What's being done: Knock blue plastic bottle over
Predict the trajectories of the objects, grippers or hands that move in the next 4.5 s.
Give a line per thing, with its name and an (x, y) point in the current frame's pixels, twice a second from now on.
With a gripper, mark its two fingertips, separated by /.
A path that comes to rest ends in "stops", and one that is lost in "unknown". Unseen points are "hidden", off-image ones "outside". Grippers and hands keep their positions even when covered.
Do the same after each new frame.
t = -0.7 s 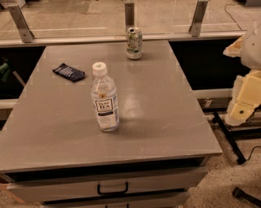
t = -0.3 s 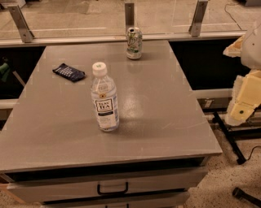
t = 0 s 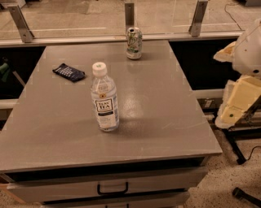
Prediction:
clear plastic tea bottle with white cap: (105, 99) (105, 99) (105, 99) (105, 99) (105, 99) (101, 95) (96, 88) (81, 81) (76, 80) (77, 82)
robot gripper with yellow fingers: (219, 125)/(214, 58) (186, 127)/(184, 64) (156, 129)/(158, 68) (127, 130)/(135, 72) (102, 125)/(116, 69) (87, 113)/(106, 62) (80, 96)/(103, 52) (84, 86)/(109, 47) (99, 83)/(122, 44) (112, 83)/(133, 44)

